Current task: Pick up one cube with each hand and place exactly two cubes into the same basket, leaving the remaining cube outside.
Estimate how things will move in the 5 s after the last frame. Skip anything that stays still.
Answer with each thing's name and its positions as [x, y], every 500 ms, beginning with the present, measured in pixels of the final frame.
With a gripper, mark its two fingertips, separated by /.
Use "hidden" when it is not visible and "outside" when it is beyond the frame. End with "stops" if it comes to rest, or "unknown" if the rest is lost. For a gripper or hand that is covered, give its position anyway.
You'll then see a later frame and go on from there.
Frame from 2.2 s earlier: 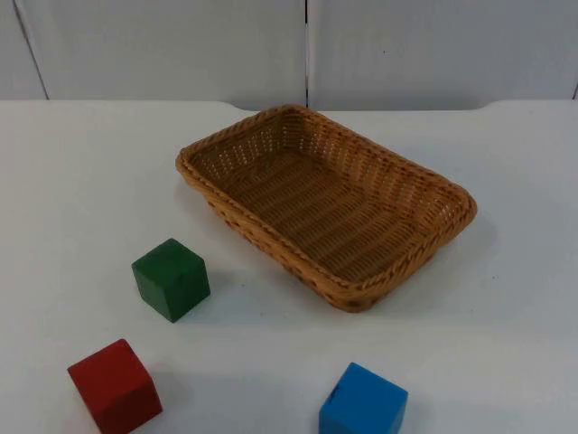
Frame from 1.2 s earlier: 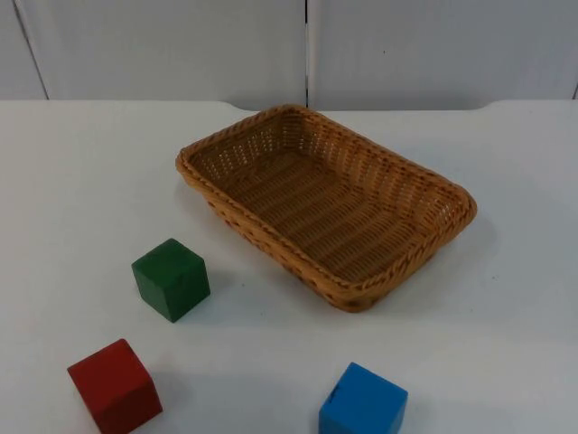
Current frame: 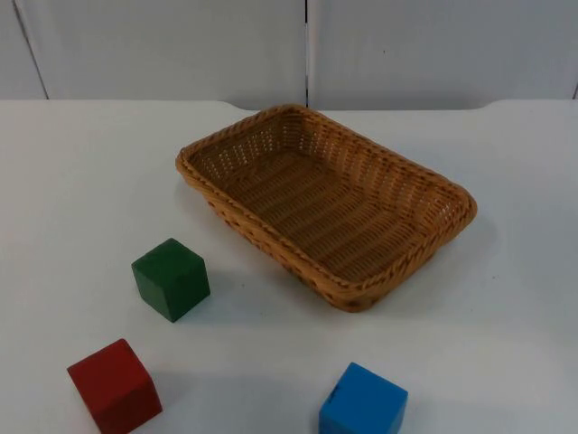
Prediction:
robot's left gripper: outside outside outside outside/[31, 199] [8, 242]/[93, 276] [59, 280]/[135, 332] [62, 310]/[131, 368] [73, 340]/[134, 401] [94, 355]/[151, 416] [106, 361]/[160, 421] [103, 387]/outside
robot's right gripper: outside outside outside outside [505, 327]/[558, 248] [423, 418]/[475, 326] [379, 428]/[432, 343] [366, 432]/[419, 350] outside/[400, 360] outside/[395, 383] outside/[393, 382]

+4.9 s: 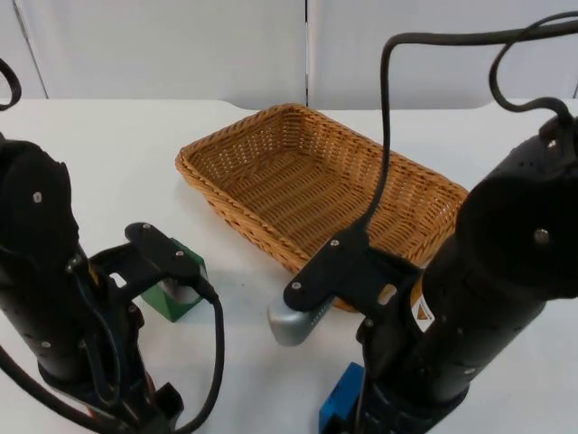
red cube: [115, 388] [115, 388] [119, 403] [98, 375] [78, 255] [74, 224] [97, 189] [163, 135] [215, 107] [251, 131] [267, 153]
blue cube: [363, 410] [363, 410] [364, 402] [363, 289] [379, 180] [378, 177] [387, 159] [433, 142] [394, 153] [389, 181] [381, 217]
robot's left gripper: [104, 385]/outside [104, 387]/outside [107, 414]/outside [79, 388]/[112, 421] [51, 260]/[94, 292] [43, 238]/[87, 269] [69, 197]/[114, 225] [138, 137]/[181, 158] [206, 101]/[243, 121] [239, 131]/[272, 149] [247, 157]/[278, 175]
robot's right gripper: outside/[393, 382] outside/[391, 394] outside/[391, 401] [370, 318]/[401, 272] [393, 214]/[428, 170] [393, 215]/[429, 171] [393, 181]/[434, 146] [445, 174]/[486, 154] [383, 166]/[421, 148] [388, 192]/[423, 177] [375, 237]/[406, 221]

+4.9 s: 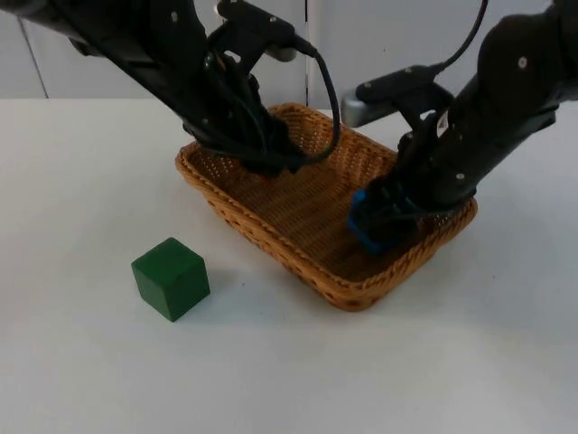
red cube: [266, 150] [268, 166] [269, 181] [270, 187] stops
robot's left gripper: [246, 148]/[278, 166] [247, 175]/[277, 194] [246, 175]/[279, 196] [237, 143]/[288, 175] [214, 3]/[276, 37] outside outside outside outside outside/[9, 26] outside
robot's right gripper: [375, 230]/[407, 214] [374, 238]/[405, 221] [373, 238]/[406, 221] [367, 203]/[411, 182] [397, 67]/[450, 47] outside outside outside outside outside outside

